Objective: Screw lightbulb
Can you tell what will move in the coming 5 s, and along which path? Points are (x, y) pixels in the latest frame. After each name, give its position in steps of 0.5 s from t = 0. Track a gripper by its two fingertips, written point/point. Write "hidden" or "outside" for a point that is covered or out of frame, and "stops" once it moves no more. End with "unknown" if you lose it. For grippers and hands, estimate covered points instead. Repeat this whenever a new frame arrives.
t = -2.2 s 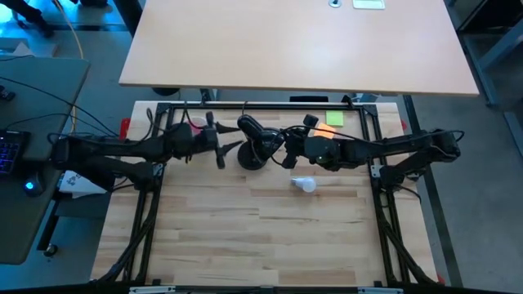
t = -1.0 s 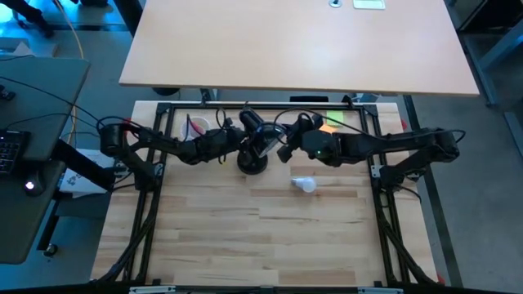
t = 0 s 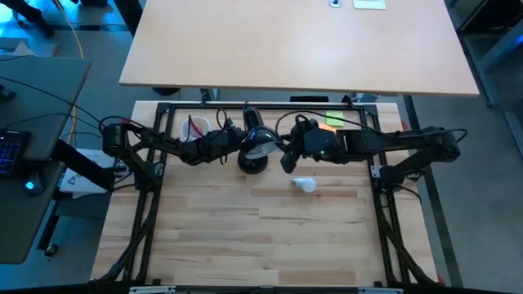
robot's right gripper: (276, 145)/(280, 139) (294, 156)/(298, 148) (274, 156)/(278, 149) (269, 155)/(270, 151) (265, 164)/(265, 163) (262, 160)/(263, 152) (248, 143)/(248, 129) (249, 125)/(249, 124) (248, 128)/(248, 127) (248, 142)/(248, 140) (257, 141)/(257, 129)

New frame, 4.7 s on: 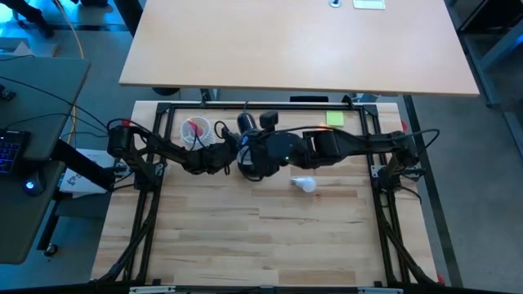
white lightbulb: (304, 184) (304, 184) (304, 184) (304, 184) (304, 184) (304, 184) (295, 184) (290, 184) (287, 179) (284, 175) (281, 178)
black desk lamp: (253, 145) (253, 142) (254, 139) (254, 137) (254, 137) (254, 137) (257, 135) stops
robot's left gripper: (254, 133)/(255, 134) (248, 129)/(252, 132) (248, 131)/(255, 140) (232, 128)/(241, 137) (233, 153)/(238, 164) (258, 176)/(260, 188) (264, 173)/(267, 185) (259, 183)/(260, 195) (265, 178)/(267, 190) (256, 185)/(257, 197) (263, 174)/(265, 185)
robot's right gripper: (249, 142)/(249, 139) (278, 147)/(279, 132) (306, 172)/(308, 159) (315, 177)/(320, 165) (316, 194)/(321, 181) (312, 192)/(316, 180) (303, 194)/(306, 181) (299, 193)/(302, 180) (291, 201)/(294, 186) (295, 188)/(300, 172) (288, 188)/(290, 172)

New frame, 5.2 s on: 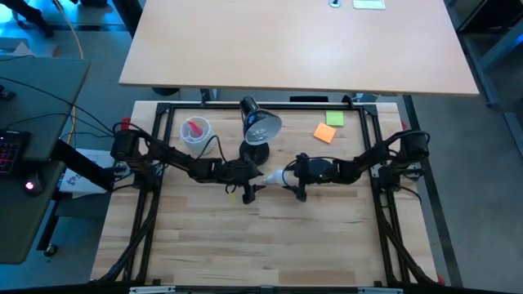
white lightbulb: (276, 178) (270, 182) (269, 183) (269, 182) (269, 182) (268, 183) (268, 183) (267, 184) (267, 182) (273, 181) (276, 160)
robot's left gripper: (263, 174)/(265, 185) (263, 177)/(266, 188) (259, 180)/(260, 191) (256, 181)/(257, 191) (253, 182)/(255, 192) (254, 179)/(255, 189) (256, 179)/(257, 188) (258, 177)/(260, 187) (256, 180)/(258, 190) (243, 166)/(247, 176) (237, 138)/(242, 147)
robot's right gripper: (281, 187)/(283, 170) (271, 192)/(272, 176) (270, 192)/(271, 176) (270, 191)/(271, 176) (269, 190)/(271, 176) (268, 190)/(270, 175) (268, 190)/(269, 176) (266, 194)/(266, 180) (266, 191)/(267, 179) (271, 188)/(275, 176) (271, 163)/(278, 149)

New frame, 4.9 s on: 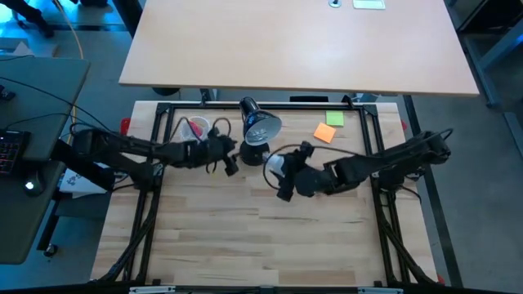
white lightbulb: (276, 163) (272, 135) (269, 132) (281, 170) (287, 196) (283, 197) (283, 198) (283, 195) (283, 193) (281, 183) (277, 181)
robot's left gripper: (237, 141)/(242, 151) (244, 123)/(248, 133) (255, 130)/(258, 140) (246, 144)/(249, 155) (251, 190)/(250, 204) (268, 193)/(265, 209) (280, 190)/(279, 205) (275, 189)/(274, 199) (275, 190)/(275, 197) (270, 181)/(270, 187) (266, 179)/(266, 186)
robot's right gripper: (271, 168)/(278, 155) (270, 143)/(279, 130) (267, 140)/(275, 127) (284, 160)/(290, 146) (284, 215)/(279, 200) (281, 209)/(275, 195) (281, 209)/(275, 196) (280, 208)/(275, 194) (280, 207)/(274, 192) (281, 193)/(280, 175) (279, 191)/(281, 172)

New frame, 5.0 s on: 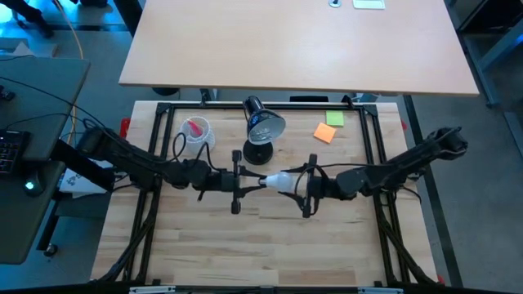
white lightbulb: (277, 181) (277, 182) (276, 182) (276, 182) (276, 182) (278, 178) (283, 152) (277, 137) (268, 130) stops
robot's left gripper: (266, 179)/(266, 186) (266, 181)/(266, 188) (266, 180)/(266, 187) (266, 181)/(266, 188) (266, 178)/(266, 185) (265, 172)/(265, 185) (234, 139)/(239, 151) (241, 114)/(243, 125) (245, 104)/(244, 114) (251, 104)/(249, 113) (254, 108)/(252, 117)
robot's right gripper: (279, 191)/(281, 172) (278, 190)/(279, 171) (279, 188)/(282, 165) (274, 193)/(276, 171) (276, 190)/(279, 172) (277, 185)/(281, 168) (283, 151)/(294, 137) (272, 142)/(283, 130) (264, 131)/(272, 120) (264, 122)/(273, 112) (265, 124)/(274, 113)

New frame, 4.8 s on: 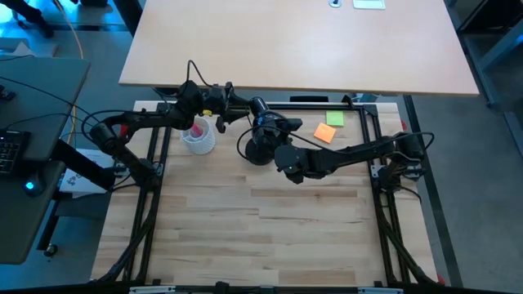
white lightbulb: (266, 126) (271, 127) (276, 126) (279, 127) (279, 127) (279, 123) (280, 124) stops
black desk lamp: (264, 131) (267, 131) (271, 133) (274, 135) (275, 136) stops
robot's left gripper: (252, 106)/(250, 115) (257, 109)/(256, 119) (258, 112)/(257, 123) (261, 116)/(260, 127) (262, 116)/(261, 126) (264, 123)/(263, 134) (265, 122)/(265, 133) (265, 121)/(265, 131) (265, 119)/(265, 130) (265, 118)/(265, 129) (262, 112)/(263, 122)
robot's right gripper: (265, 123)/(272, 113) (267, 124)/(279, 115) (271, 125)/(284, 116) (274, 127)/(287, 121) (270, 128)/(284, 125) (270, 123)/(281, 126) (268, 132)/(281, 131) (278, 137)/(291, 130) (288, 145)/(298, 130) (294, 152)/(296, 135) (289, 140)/(285, 128)

